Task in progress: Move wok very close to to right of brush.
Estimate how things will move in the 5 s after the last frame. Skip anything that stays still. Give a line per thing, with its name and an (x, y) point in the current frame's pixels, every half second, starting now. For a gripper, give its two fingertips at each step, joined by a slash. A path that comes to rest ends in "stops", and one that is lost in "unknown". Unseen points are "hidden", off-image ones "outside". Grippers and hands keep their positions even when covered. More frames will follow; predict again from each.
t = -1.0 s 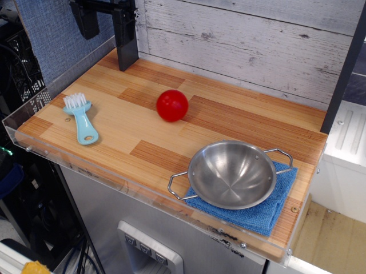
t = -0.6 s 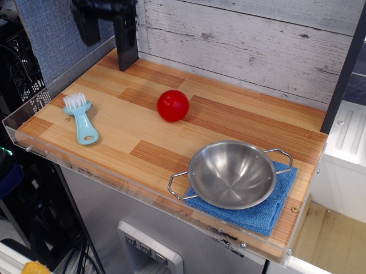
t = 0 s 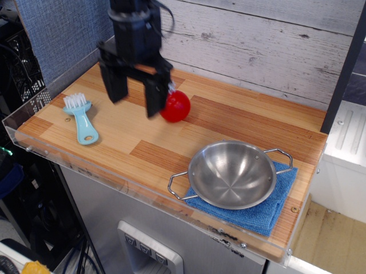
steel wok: (232, 175) (232, 175) (232, 175) (227, 175) (223, 178) (201, 147) (152, 111) (126, 117) (116, 118) stops
red tomato: (174, 106) (172, 105) (170, 104) (173, 106) (173, 106) hidden hidden (163, 85) (168, 94) (159, 93) (165, 94)
blue folded cloth: (243, 188) (243, 188) (243, 188) (242, 189) (234, 190) (228, 187) stops
black robot gripper: (118, 101)/(153, 116) (143, 137)/(179, 156) (164, 155)/(200, 176) (171, 169)/(198, 188) (181, 166)/(190, 172) (161, 130)/(169, 136) (114, 99)/(123, 104) (91, 107)/(100, 112) (80, 112)/(89, 116) (71, 98)/(99, 104) (55, 51)/(90, 54)

